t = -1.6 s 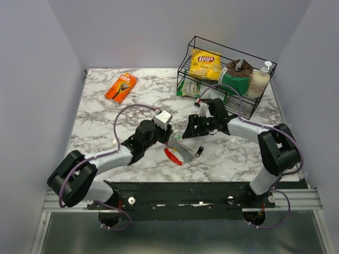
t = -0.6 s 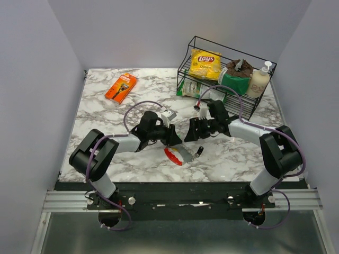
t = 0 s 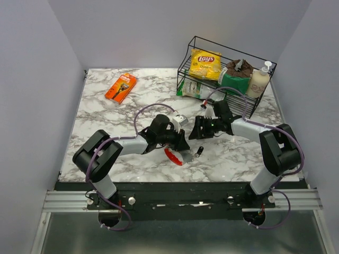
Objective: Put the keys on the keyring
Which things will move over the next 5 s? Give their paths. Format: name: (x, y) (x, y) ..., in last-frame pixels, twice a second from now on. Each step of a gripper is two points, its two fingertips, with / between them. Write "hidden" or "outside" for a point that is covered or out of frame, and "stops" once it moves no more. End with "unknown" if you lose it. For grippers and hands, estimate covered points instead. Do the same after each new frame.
metal keyring holder with red handle: (179, 152) (179, 152) (179, 152) (178, 152) (176, 152) (175, 154) (175, 154) (174, 152) (171, 150) stops
key with green tag: hidden hidden hidden hidden (179, 138) (179, 140) (181, 145) (179, 147) (177, 146) stops
robot's left gripper: (188, 145)/(189, 147) (187, 148)/(188, 149) (188, 148)/(188, 148) (187, 148)/(187, 148) (182, 146)/(182, 146) (179, 151)/(179, 151) (179, 150)/(179, 150) (177, 149)/(177, 149) (176, 150)/(176, 150) (176, 151)/(176, 151) (177, 155)/(177, 155)

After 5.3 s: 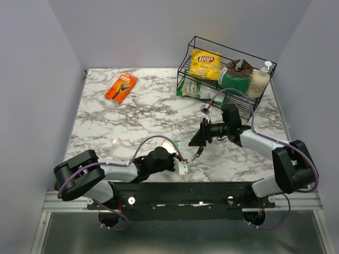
robot's left gripper: (180, 156)/(180, 156) (180, 143)/(183, 160) (161, 126)/(176, 137) (154, 123)/(168, 128) (154, 128)/(167, 130) (155, 129)/(168, 131) (155, 129)/(168, 132) (155, 130)/(168, 132) stops
robot's right gripper: (188, 144)/(191, 141) (188, 144)/(191, 141) (188, 143)/(192, 140) (184, 146)/(188, 143) (177, 148)/(180, 145) (177, 151)/(180, 148) (176, 152)/(179, 149) (176, 152)/(178, 150) (177, 149)/(177, 149) stops

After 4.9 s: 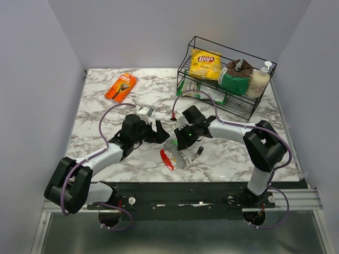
metal keyring holder with red handle: (174, 156) (174, 155) (173, 155) (177, 152) (176, 157) (177, 163) (178, 167) stops
key with green tag: (174, 142) (175, 142) (176, 142) hidden hidden hidden (173, 152) hidden hidden hidden hidden
key with yellow tag: (174, 160) (174, 160) (174, 158) hidden hidden hidden (182, 158) stops
robot's left gripper: (156, 132)/(169, 134) (157, 132)/(169, 135) (158, 132)/(170, 136) (163, 133)/(172, 139) (156, 124)/(166, 133) (161, 127)/(168, 136) (170, 135)/(176, 141) (177, 150)/(181, 154) (175, 150)/(180, 154) (175, 149)/(179, 153) (174, 148)/(178, 152)
robot's right gripper: (178, 149)/(180, 148) (179, 149)/(179, 149) (178, 146)/(178, 146) (178, 144)/(178, 144) (175, 145)/(175, 145) (175, 144)/(175, 144) (178, 144)/(181, 140) (183, 148)/(186, 144) (181, 154)/(184, 151) stops

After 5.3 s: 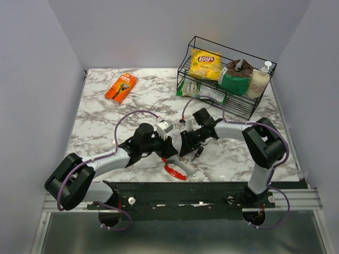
metal keyring holder with red handle: (178, 167) (178, 167) (178, 165) (176, 158) (171, 155) stops
key with yellow tag: (182, 158) (181, 159) (178, 165) (176, 157) (179, 152) (179, 152) (179, 152) (179, 152) (179, 152) (179, 151) hidden
robot's left gripper: (174, 148)/(178, 152) (176, 164)/(176, 164) (176, 162)/(176, 162) (168, 153)/(168, 153) (165, 146)/(165, 146) (169, 141)/(171, 142) (162, 139)/(169, 140) (165, 139)/(171, 140) (166, 139)/(172, 140) (166, 140)/(172, 141) (171, 142)/(175, 144)
robot's right gripper: (180, 156)/(183, 154) (180, 156)/(183, 155) (180, 156)/(183, 154) (181, 156)/(183, 154) (181, 155)/(184, 154) (179, 150)/(182, 148) (177, 150)/(180, 147) (178, 155)/(181, 152) (179, 157)/(180, 155) (180, 156)/(180, 156) (178, 153)/(178, 153)

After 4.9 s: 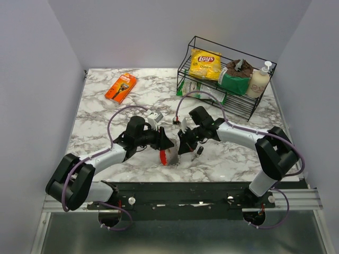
metal keyring holder with red handle: (169, 153) (171, 152) (172, 154) (173, 156) (174, 157) stops
key with red tag: hidden (171, 141) (172, 144) (174, 146) (175, 147) (176, 148) (176, 150) (176, 151) hidden (173, 152) (169, 156)
robot's left gripper: (170, 142)/(174, 144) (175, 146)/(177, 149) (175, 147)/(177, 150) (174, 148)/(177, 151) (177, 149)/(178, 151) (174, 147)/(177, 151) (172, 145)/(175, 148) (175, 146)/(176, 150) (177, 150)/(177, 150) (178, 149)/(178, 149) (172, 150)/(172, 150)
robot's right gripper: (179, 153)/(179, 153) (177, 152)/(177, 152) (177, 151)/(177, 151) (177, 151)/(177, 151) (177, 151)/(177, 151) (178, 151)/(178, 151) (178, 151)/(178, 151) (178, 151)/(178, 151) (178, 151)/(178, 151) (178, 152)/(179, 144) (181, 144)/(187, 128)

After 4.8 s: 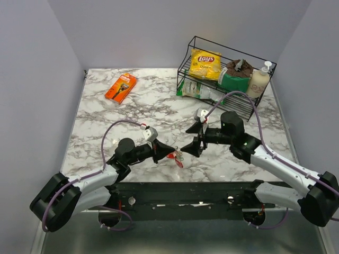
metal keyring holder with red handle: (177, 158) (172, 159) (170, 158) (169, 157) (169, 156) (168, 155) (166, 153) (166, 151) (167, 153) (165, 155) (167, 156)
key with red tag: (171, 156) (166, 157) hidden hidden hidden hidden hidden hidden (155, 144) stops
robot's left gripper: (175, 149)/(175, 149) (171, 151)/(171, 151) (173, 153)/(173, 153) (172, 153)/(172, 153) (172, 152)/(172, 152) (171, 152)/(171, 152) (169, 147)/(169, 147) (170, 149)/(170, 149) (176, 153)/(176, 153) (175, 160)/(175, 160) (177, 159)/(177, 159)
robot's right gripper: (181, 148)/(185, 132) (180, 144)/(187, 128) (178, 143)/(185, 129) (176, 143)/(183, 131) (175, 146)/(182, 135) (173, 148)/(179, 138) (175, 150)/(179, 142) (176, 145)/(186, 136) (182, 140)/(194, 134) (183, 142)/(194, 136) (182, 144)/(191, 137)

